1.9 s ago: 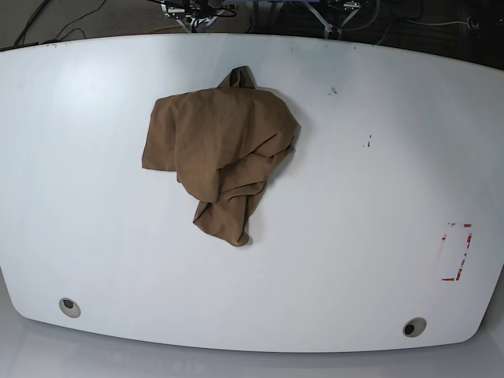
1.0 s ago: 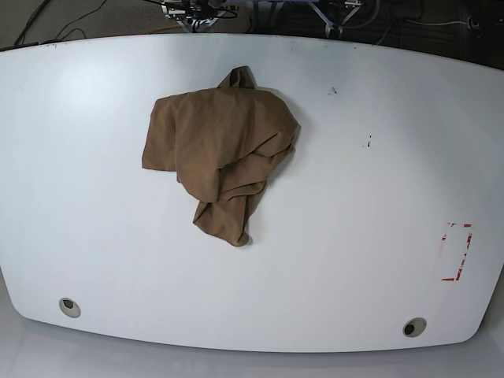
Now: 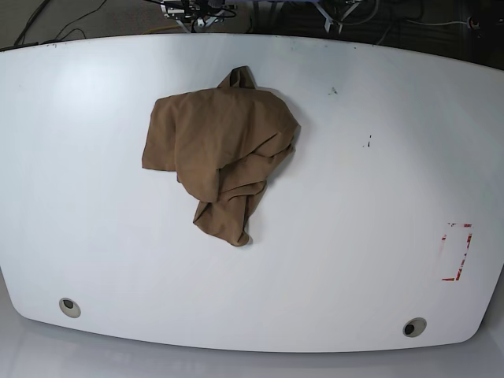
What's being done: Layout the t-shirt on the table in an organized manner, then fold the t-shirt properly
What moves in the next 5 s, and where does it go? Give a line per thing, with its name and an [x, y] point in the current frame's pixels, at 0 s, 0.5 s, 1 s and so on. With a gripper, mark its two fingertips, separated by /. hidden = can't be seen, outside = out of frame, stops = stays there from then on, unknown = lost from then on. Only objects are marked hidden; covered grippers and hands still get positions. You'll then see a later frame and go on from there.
robot's left gripper: [331, 10]/[315, 8] [342, 12]/[326, 10] [353, 12]/[337, 10] [357, 6]/[340, 3] outside outside outside [393, 7]/[372, 3] [407, 30]/[386, 26] [411, 55]/[389, 51] [412, 71]/[390, 67]
robot's right gripper: [218, 16]/[203, 16] [214, 13]/[200, 12] [203, 3]/[188, 3] outside outside outside outside outside [180, 9]/[160, 11] [179, 33]/[158, 35] [178, 52]/[157, 54]

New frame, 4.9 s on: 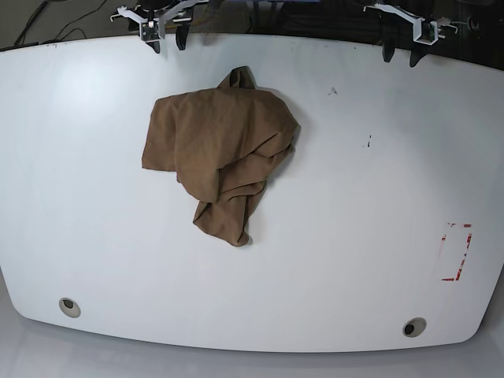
brown t-shirt: [222, 147] [222, 147] [222, 147] [222, 147] [222, 147] [222, 147] [223, 147] [225, 147] [227, 146] [231, 145] [234, 146]
robot's left gripper: [412, 68]/[390, 63] [414, 92]/[391, 88] [416, 116]/[393, 112] [419, 126]/[396, 123] [421, 127]/[399, 125] [422, 131]/[399, 129] stops
robot's right gripper: [178, 49]/[157, 51] [176, 77]/[155, 78] [174, 110]/[153, 111] [152, 143]/[132, 140] [149, 162]/[131, 159] [171, 177]/[153, 176] [189, 187]/[172, 186] [188, 190]/[171, 189] [197, 176]/[180, 175] [200, 172]/[185, 172] [199, 174]/[198, 174]

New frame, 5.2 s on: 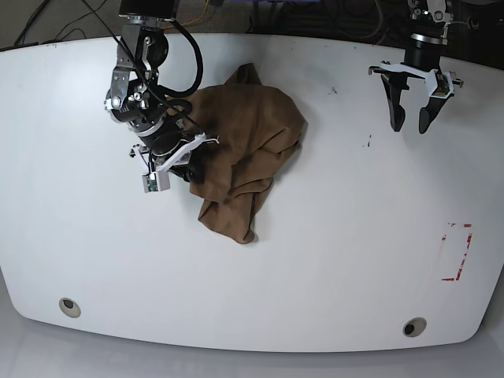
brown t-shirt: [235, 146] [236, 150] [233, 154] [235, 160] [240, 175] [247, 202] [256, 227] [264, 237] [277, 236] [273, 240] [276, 249]
robot's left gripper: [422, 132]/[400, 130] [422, 133]/[399, 130] [397, 156]/[373, 151] [370, 190]/[347, 183] [359, 204]/[335, 196] [359, 201]/[335, 192] [366, 201]/[343, 193] [366, 202]/[342, 194] [365, 202]/[341, 193] [372, 203]/[348, 195] [355, 198]/[332, 189]
robot's right gripper: [199, 180]/[197, 180] [191, 188]/[189, 189] [188, 202]/[187, 202] [203, 230]/[202, 231] [228, 263]/[226, 264] [251, 314]/[249, 316] [284, 352]/[282, 353] [297, 369]/[295, 370] [336, 343]/[334, 344] [332, 376]/[330, 376] outside

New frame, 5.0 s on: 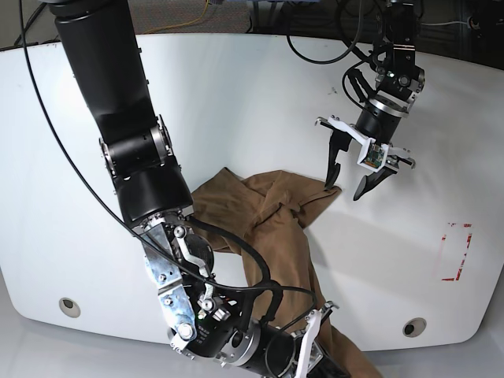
brown t-shirt: [276, 249] [276, 248] [279, 245] [278, 242] [281, 244] [285, 233] [290, 222] [292, 218] stops
robot's left gripper: [355, 198]/[332, 189] [345, 191]/[322, 181] [344, 188]/[322, 178] [335, 186]/[313, 175] [317, 180]/[297, 168] [317, 182]/[297, 170] [317, 181]/[297, 169] [318, 184]/[298, 172] [358, 194]/[335, 184] [401, 206]/[377, 200] [447, 206]/[424, 206]
robot's right gripper: outside outside [335, 356]/[334, 357] [321, 334]/[319, 336] [334, 356]/[333, 357] [365, 355]/[364, 356] [408, 305]/[373, 345] [333, 274]/[301, 307] [241, 243]/[206, 262] [182, 217]/[149, 220] [177, 187]/[149, 183]

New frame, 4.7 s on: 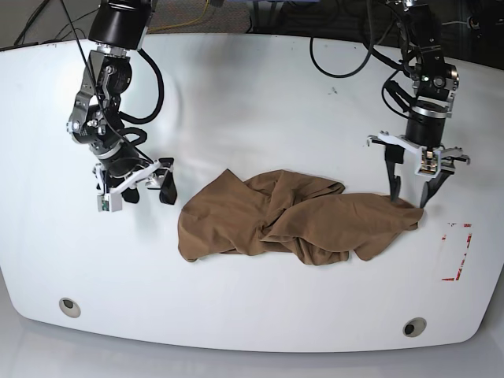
brown t-shirt: [292, 218] [292, 218] [292, 218] [292, 218] [291, 218] [288, 214] [286, 208] [282, 202] stops
robot's left gripper: [420, 207]/[396, 203] [464, 209]/[442, 212] [469, 208]/[447, 210] [473, 206]/[452, 208] [478, 209]/[456, 210] [476, 210]/[454, 211] [476, 212]/[455, 214] [452, 216]/[430, 215] [440, 227]/[403, 227] [442, 238]/[410, 241] [428, 236]/[396, 235]
robot's right gripper: [171, 206]/[140, 204] [184, 189]/[156, 184] [203, 200]/[178, 192] [217, 211]/[193, 201] [221, 204]/[212, 200] [214, 196]/[214, 195] [197, 198]/[196, 198] [188, 187]/[187, 187] [188, 181]/[188, 181] stops

